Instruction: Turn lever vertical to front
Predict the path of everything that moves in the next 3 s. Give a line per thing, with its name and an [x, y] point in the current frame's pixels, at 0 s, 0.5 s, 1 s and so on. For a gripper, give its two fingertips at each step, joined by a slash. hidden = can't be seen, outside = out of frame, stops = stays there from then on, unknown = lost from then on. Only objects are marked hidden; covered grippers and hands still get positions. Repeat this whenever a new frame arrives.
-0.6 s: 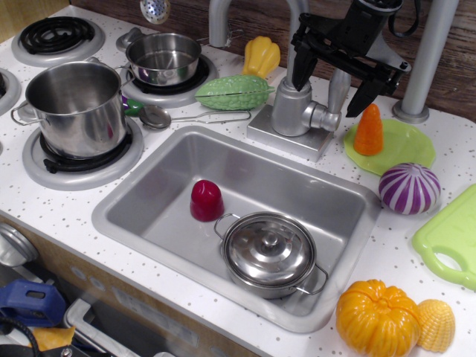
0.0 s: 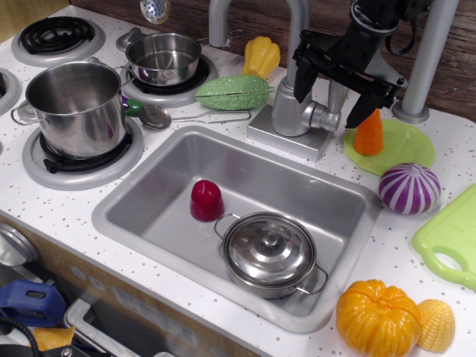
silver faucet lever: [335, 101] [335, 101] [335, 101] [335, 101] [333, 103] [327, 112] [324, 119]
black robot gripper: [300, 102]/[348, 127] [307, 93]/[354, 120] [314, 85]/[361, 112] [321, 85]/[353, 103] [321, 92]/[346, 104] [311, 108]/[338, 120] [306, 124]/[334, 134]

